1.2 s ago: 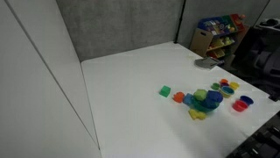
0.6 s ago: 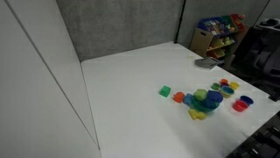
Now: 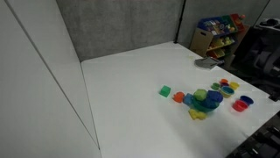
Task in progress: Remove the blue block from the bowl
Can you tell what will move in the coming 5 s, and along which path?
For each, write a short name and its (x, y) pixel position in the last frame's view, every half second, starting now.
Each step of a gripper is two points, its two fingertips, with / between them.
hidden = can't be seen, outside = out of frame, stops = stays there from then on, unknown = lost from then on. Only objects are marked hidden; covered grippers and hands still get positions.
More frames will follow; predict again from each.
blue block: (213, 96) (213, 96) (213, 96) (213, 96) (214, 96) (216, 96) (217, 90) (218, 83) (206, 75) (190, 75) (190, 76)
gripper: outside/(274, 76) (263, 68)/(246, 72) (244, 75)/(229, 78) (231, 85)/(218, 87) (224, 91)/(213, 94) (218, 93)/(214, 94) (217, 91)/(216, 91) (218, 78)/(217, 78) (216, 67)/(214, 67) (222, 64)/(211, 65) (238, 57)/(222, 61)

